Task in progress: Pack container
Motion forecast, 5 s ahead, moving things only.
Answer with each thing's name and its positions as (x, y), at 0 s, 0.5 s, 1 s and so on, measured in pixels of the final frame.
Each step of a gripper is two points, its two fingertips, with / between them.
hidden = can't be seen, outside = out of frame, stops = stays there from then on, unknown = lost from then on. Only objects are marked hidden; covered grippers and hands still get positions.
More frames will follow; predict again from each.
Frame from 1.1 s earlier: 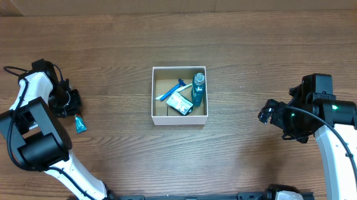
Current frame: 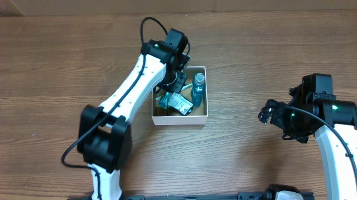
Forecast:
teal toothpaste tube: (169, 94) (173, 92) (176, 89) stops
robot's left gripper: (172, 88)/(173, 88) (156, 66)/(183, 76) (80, 54)/(112, 46) (75, 93)/(111, 88) (86, 140)/(118, 135) (87, 145)/(118, 139) (87, 145)/(118, 140) (87, 145)/(118, 140) (87, 145)/(118, 140) (90, 128)/(121, 126) (95, 117)/(126, 119)
robot's right gripper: (260, 116)/(286, 129) (260, 112)/(286, 125) (249, 59)/(278, 65) (261, 91)/(291, 97) (263, 111)/(292, 116) (261, 108)/(291, 112) (257, 106)/(289, 102) (247, 116)/(277, 110) stops

